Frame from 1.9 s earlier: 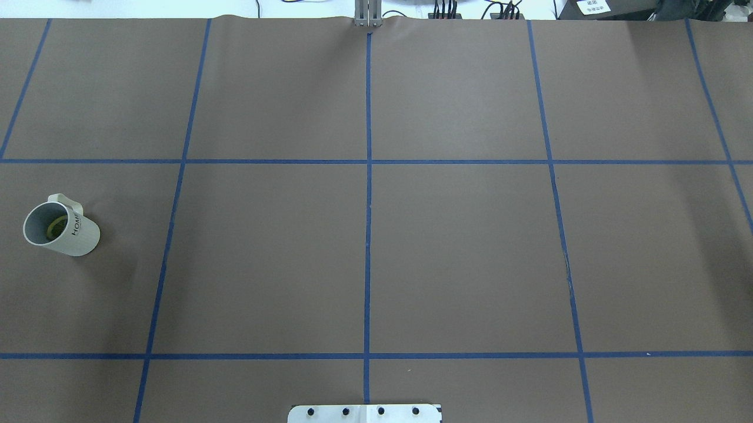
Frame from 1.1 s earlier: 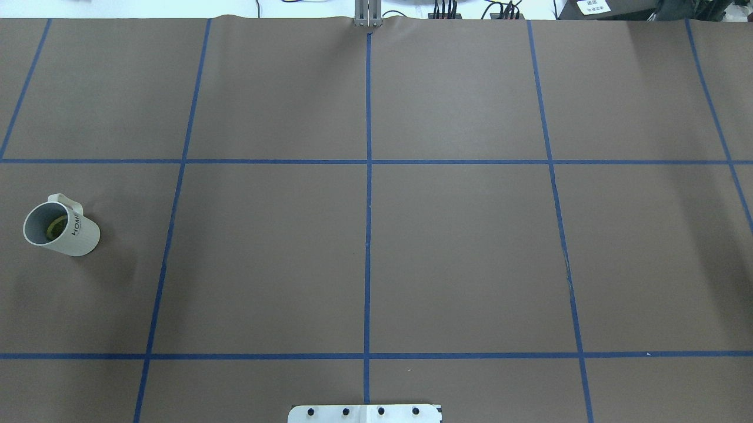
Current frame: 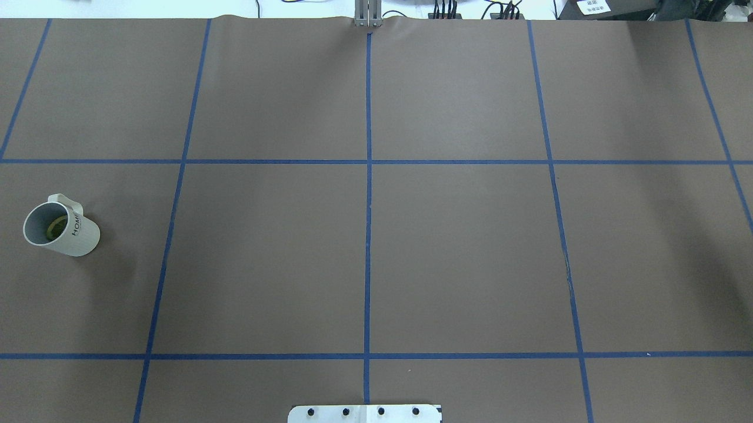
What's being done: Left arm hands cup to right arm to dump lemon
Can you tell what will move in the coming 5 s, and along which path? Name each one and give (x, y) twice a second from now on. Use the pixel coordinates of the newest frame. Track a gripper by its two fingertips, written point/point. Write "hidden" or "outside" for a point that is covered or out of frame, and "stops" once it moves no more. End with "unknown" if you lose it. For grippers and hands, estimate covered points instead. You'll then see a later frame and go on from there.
white mug: (62, 227) (62, 227) (62, 227) (67, 223) (83, 193) (146, 114) (240, 77) (310, 74) (339, 88) (368, 102) (385, 117)
robot's left gripper: outside outside/(34, 208) (8, 223)/(53, 222) (34, 226)/(45, 226) (47, 193)/(49, 193) (115, 117)/(117, 116) (226, 81)/(227, 80) (287, 81)/(289, 80) (324, 89)/(326, 88) (346, 107)/(347, 106) (358, 123)/(360, 121)
robot's right gripper: outside outside outside outside (748, 105)/outside (680, 72)/(719, 53) (514, 69)/(555, 52) (414, 120)/(456, 98) (382, 163)/(427, 135) (378, 170)/(423, 140) (377, 170)/(422, 140)

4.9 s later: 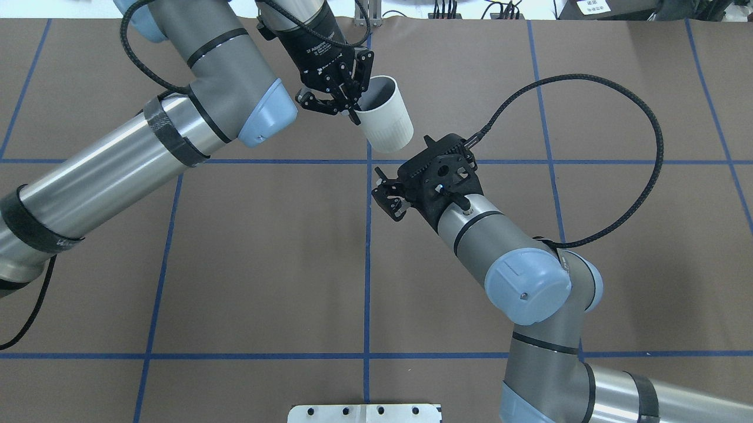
white mug: (384, 115) (392, 127) (398, 137) (401, 143) (403, 147) (404, 148) (405, 149) (429, 142) (464, 132) (499, 121) hidden
robot's left gripper: (358, 121)/(359, 120) (364, 131)/(366, 129) (372, 147)/(373, 146) (373, 153)/(375, 152) (376, 160)/(377, 159) (377, 161)/(379, 160) (379, 161)/(380, 160) (377, 165)/(387, 157) (354, 159)/(398, 128) (310, 115)/(357, 79) (280, 109)/(324, 76)
robot's right gripper: (377, 170)/(422, 140) (378, 170)/(423, 140) (379, 168)/(424, 139) (380, 167)/(425, 138) (380, 167)/(425, 138) (380, 167)/(425, 138) (380, 169)/(424, 140) (380, 170)/(420, 144) (383, 168)/(423, 143) (441, 148)/(482, 131) (566, 113)/(607, 107)

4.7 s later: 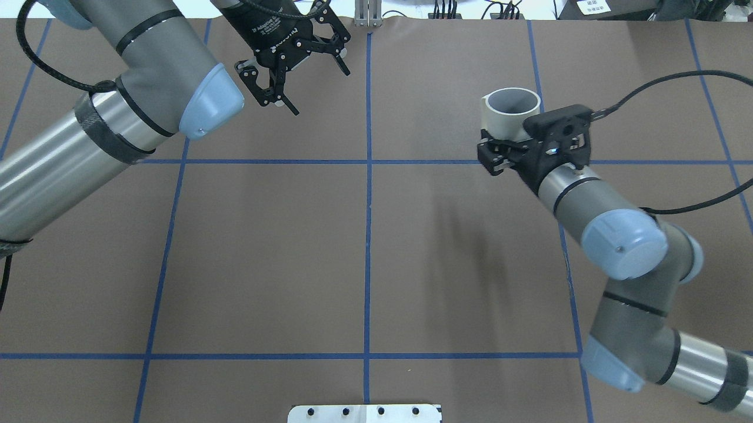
robot's left gripper: (298, 111)/(344, 75) (269, 106)/(313, 75) (236, 106)/(280, 79) (230, 104)/(275, 77) (229, 100)/(273, 73) (224, 92)/(269, 64) (222, 90)/(267, 62) stops
robot's right gripper: (482, 133)/(524, 121) (610, 113)/(649, 108) (742, 149)/outside outside outside outside outside outside outside outside outside

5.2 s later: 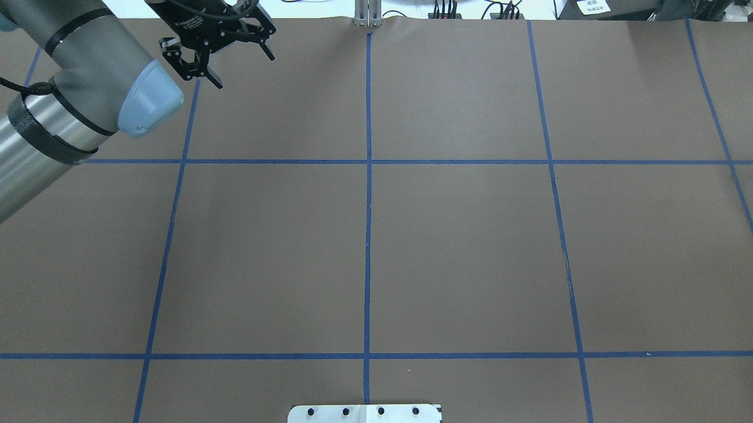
white mug: hidden hidden hidden hidden hidden hidden (672, 2) (574, 10) (469, 45) (420, 84) (394, 106)
robot's left gripper: (222, 84)/(269, 58) (221, 83)/(268, 58) (221, 83)/(268, 57) (220, 82)/(267, 57) (214, 80)/(262, 57) (211, 84)/(259, 62) (213, 86)/(260, 63) (221, 88)/(268, 65) (249, 83)/(297, 56) (284, 76)/(331, 44) (305, 95)/(353, 64)
robot's right gripper: outside outside outside outside outside outside (715, 17)/outside (545, 30)/(586, 2) (443, 69)/(485, 43) (400, 109)/(442, 83) (376, 123)/(417, 98)

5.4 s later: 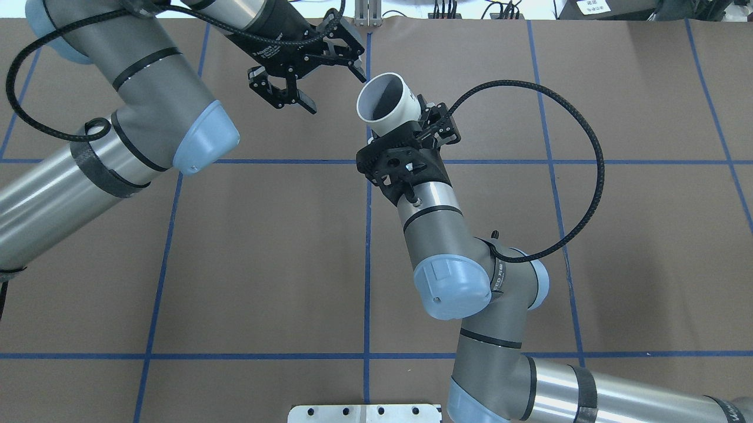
white mug: (392, 108) (391, 109) (391, 110) (390, 110) (389, 110) (390, 111) (391, 112) (380, 94) (329, 38) (235, 57) (142, 76)
robot's left gripper: (316, 108)/(362, 79) (331, 126)/(372, 102) (345, 126)/(375, 109) (359, 124)/(376, 115) (364, 130)/(378, 123) (365, 131)/(376, 125) (366, 128)/(369, 126) (355, 108)/(358, 106) (301, 44)/(303, 42) (222, 23)/(224, 22) (115, 52)/(117, 52)
robot's right gripper: (375, 124)/(417, 98) (375, 123)/(417, 98) (374, 125)/(416, 100) (374, 126)/(416, 101) (374, 126)/(416, 101) (374, 126)/(416, 101) (374, 130)/(421, 102) (374, 130)/(421, 102) (371, 128)/(420, 99) (371, 108)/(422, 85) (439, 62)/(487, 51)

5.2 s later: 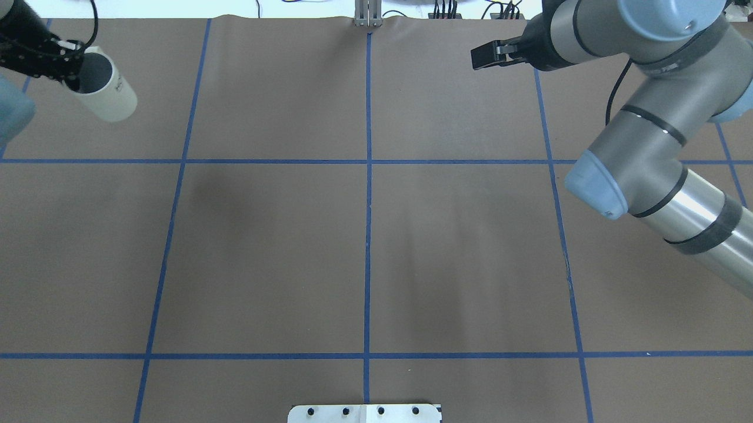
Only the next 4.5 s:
white mug: (101, 85) (71, 138) (44, 188) (52, 204) (59, 220) (62, 227) stops
robot's left gripper: (72, 86)/(75, 86) (10, 155)/(12, 155) (18, 197)/(21, 196) (35, 226)/(40, 225) (7, 226)/(53, 221) outside/(22, 171) outside outside outside outside
robot's right gripper: (474, 64)/(521, 57) (561, 103)/(611, 99) (638, 147)/(688, 137) (644, 154)/(694, 144) (645, 157)/(695, 148) (662, 156)/(712, 148) (722, 146)/outside outside outside outside

